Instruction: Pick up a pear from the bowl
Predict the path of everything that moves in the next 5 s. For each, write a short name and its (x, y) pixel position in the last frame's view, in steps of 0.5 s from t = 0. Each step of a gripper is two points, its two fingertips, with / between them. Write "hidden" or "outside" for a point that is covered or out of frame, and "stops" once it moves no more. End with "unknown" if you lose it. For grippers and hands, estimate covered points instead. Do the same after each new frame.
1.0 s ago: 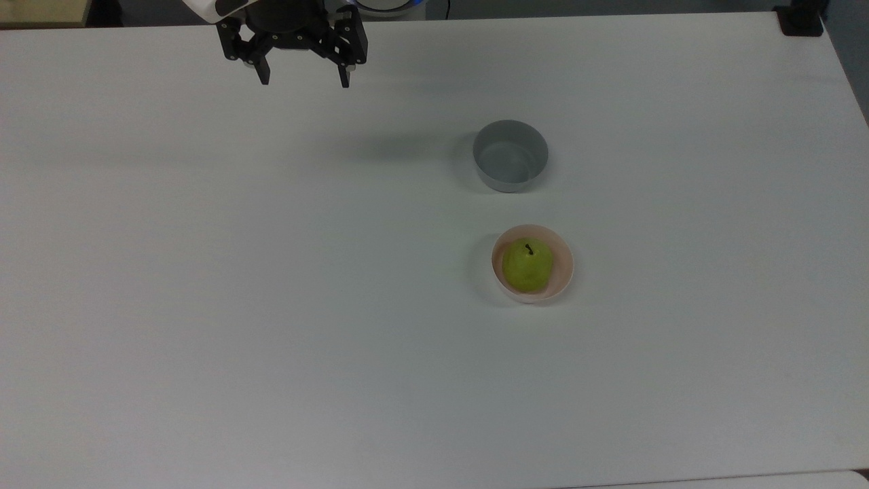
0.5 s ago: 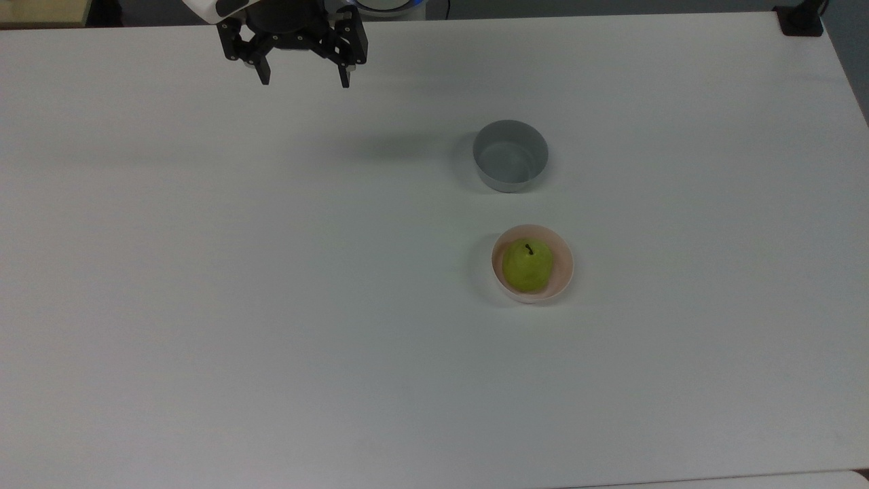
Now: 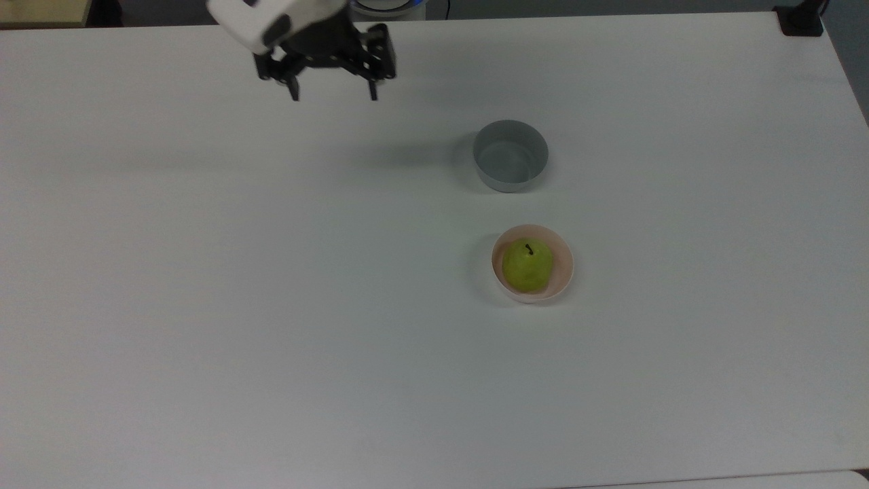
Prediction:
green pear: (528, 265) (528, 265) (528, 265) (528, 265) (528, 265) (535, 267) (529, 266) (467, 226) (367, 203) (281, 196) (268, 212)
gripper: (298, 94)/(368, 94) (398, 152)/(467, 146) (457, 185)/(525, 177) (513, 236)/(576, 231) (510, 263)/(570, 259) (521, 266)/(558, 264) (512, 269)/(551, 267) (457, 222)/(500, 222) (328, 197)/(370, 198) (255, 193)/(293, 194) (242, 214)/(288, 216)

